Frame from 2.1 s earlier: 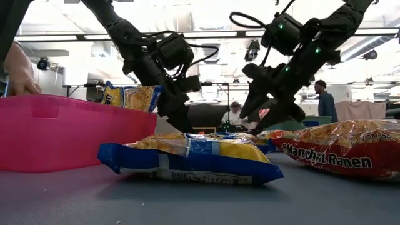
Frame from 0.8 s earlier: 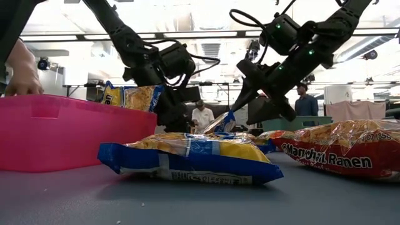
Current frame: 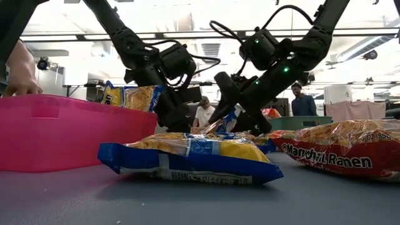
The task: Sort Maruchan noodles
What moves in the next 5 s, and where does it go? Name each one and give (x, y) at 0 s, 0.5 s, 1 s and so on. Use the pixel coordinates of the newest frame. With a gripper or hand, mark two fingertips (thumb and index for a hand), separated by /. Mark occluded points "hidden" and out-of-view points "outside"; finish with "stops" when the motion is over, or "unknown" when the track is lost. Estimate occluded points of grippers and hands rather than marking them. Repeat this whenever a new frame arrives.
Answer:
yellow and blue ramen packet: (217, 126) (216, 118) (223, 93) (231, 71) (229, 66) (227, 61) (227, 56) (174, 50) (121, 45) (93, 47) (101, 63)
robot's left gripper: (192, 150)/(192, 150) (194, 144)/(194, 144) (195, 88)/(195, 88) (197, 57)/(197, 54) (207, 67)/(206, 59) (213, 65)/(213, 61) (211, 59)/(211, 56) (197, 5)/(196, 1) outside (87, 49)/(81, 45) (102, 57)/(96, 53)
robot's right gripper: (210, 122)/(222, 132) (213, 116)/(218, 120) (224, 89)/(227, 92) (234, 68)/(235, 71) (230, 57)/(230, 60) (228, 55)/(228, 58) (231, 40)/(232, 48) (248, 8)/(247, 21) (247, 13)/(246, 25) stops

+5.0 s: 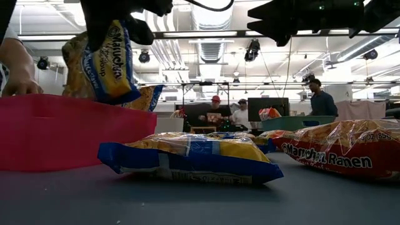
yellow and blue ramen packet: (101, 63) (108, 72) (111, 77) (103, 91) (102, 91) (102, 91) (102, 91) (102, 92) (102, 95) (102, 101) (101, 107)
robot's left gripper: (102, 57)/(96, 53) (107, 68)/(102, 64) (111, 72)/(103, 68) (115, 74)/(103, 68) (128, 56)/(118, 48) (137, 18)/(129, 8) (103, 60)/(96, 53) (107, 72)/(98, 66) (101, 69)/(100, 68) (124, 52)/(124, 52) (129, 49)/(129, 49)
robot's right gripper: (247, 14)/(246, 25) (247, 15)/(246, 25) (247, 15)/(246, 26) (247, 16)/(246, 27) (247, 16)/(246, 27) (251, 4)/(250, 14) (248, 11)/(248, 18) (248, 12)/(248, 18) stops

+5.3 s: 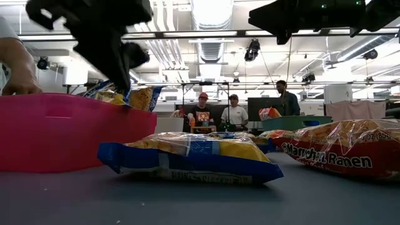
yellow and blue ramen packet: (101, 110) (99, 116) (96, 123) (94, 128) stops
robot's left gripper: (127, 89)/(127, 89) (116, 84)/(116, 84) (95, 72)/(95, 72) (129, 68)/(129, 68) (152, 49)/(152, 49) (155, 62)/(155, 62) (149, 51)/(149, 51) (151, 54)/(151, 54) (152, 54)/(152, 54) (153, 54)/(153, 54) (160, 55)/(160, 55)
robot's right gripper: (248, 15)/(248, 20) (248, 15)/(248, 21) (248, 20)/(248, 25) (249, 26)/(248, 31) (248, 36)/(248, 40) (278, 92)/(279, 93) (266, 102)/(267, 102) (283, 113)/(284, 113) (275, 117)/(275, 117) (278, 126)/(279, 126) (274, 128)/(275, 128)

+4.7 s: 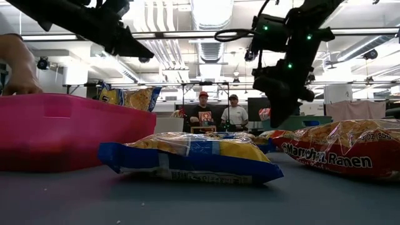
yellow and blue ramen packet: (236, 144) (236, 144) (236, 144) (236, 144) (236, 144) (235, 144) (230, 144) (225, 144) (224, 144) (224, 144) (220, 145)
robot's left gripper: (153, 56)/(153, 56) (164, 54)/(164, 54) (165, 50)/(165, 50) (170, 33)/(170, 33) (171, 29)/(171, 29) (173, 26)/(173, 26) (198, 40)/(198, 40) (238, 74)/(238, 74) (243, 89)/(243, 89) (259, 92)/(259, 92) (267, 109)/(267, 109)
robot's right gripper: (274, 127)/(275, 127) (274, 128)/(274, 128) (280, 125)/(281, 125) (317, 103)/(317, 103) (300, 110)/(301, 110) (287, 138)/(288, 138) (299, 106)/(300, 107) (321, 119)/(322, 119) (307, 116)/(308, 117) (310, 116)/(321, 127) (314, 130)/(333, 143)

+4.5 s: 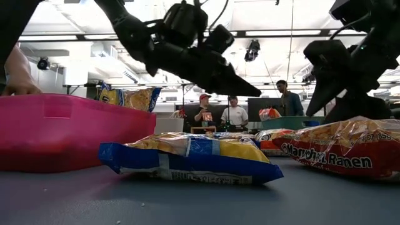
orange ramen packet: (277, 142) (276, 142) (275, 142) (274, 140) (273, 138) (271, 138) (269, 137) (268, 136) (267, 135) (265, 128) (262, 111)
yellow and blue ramen packet: (224, 144) (220, 145) (217, 145) (214, 145) (211, 146) (209, 146) stops
hand on the right: (3, 97)/(19, 102) (3, 97)/(19, 102) (4, 98)/(19, 102) (4, 98)/(20, 102) (5, 98)/(20, 102) (11, 98)/(25, 102) (13, 98)/(27, 102) (7, 99)/(19, 103) (2, 100)/(10, 104) outside outside
robot's left gripper: (259, 92)/(259, 92) (267, 109)/(267, 109) (264, 127)/(264, 127) (255, 135)/(255, 135) (253, 134)/(253, 134) (240, 137)/(240, 137) (237, 148)/(237, 148) (237, 149)/(237, 149) (237, 149)/(237, 149) (240, 141)/(240, 141) (238, 105)/(238, 105)
robot's right gripper: (310, 116)/(321, 127) (314, 130)/(333, 143) (299, 138)/(318, 152) (294, 119)/(311, 135) (287, 121)/(303, 138) (288, 123)/(304, 140) (283, 118)/(298, 134) (275, 115)/(289, 131) (260, 124)/(272, 138) (262, 125)/(269, 133) (261, 99)/(265, 107)

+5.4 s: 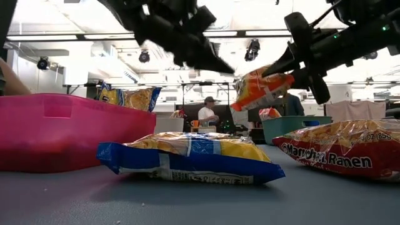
orange ramen packet: (262, 88) (257, 64) (277, 57) (295, 87) (301, 113) (302, 122) stops
hand on the right: outside outside (23, 94)/(38, 96) (9, 93)/(16, 100) (4, 89)/(9, 97) stops
robot's left gripper: (232, 72)/(232, 72) (192, 20)/(192, 20) outside outside (146, 1)/(146, 1) (148, 3)/(148, 3) (148, 3)/(148, 3) (148, 3)/(148, 3) (151, 4)/(151, 4) (157, 10)/(157, 10) (166, 19)/(166, 19)
robot's right gripper: (263, 77)/(267, 84) (255, 58)/(260, 62) (271, 45)/(276, 46) (302, 83)/(307, 82) (299, 111)/(304, 110) (299, 117)/(305, 114) (303, 114)/(309, 111) (302, 101)/(308, 99) (279, 67)/(286, 69) (257, 45)/(260, 53) (235, 67)/(237, 74)

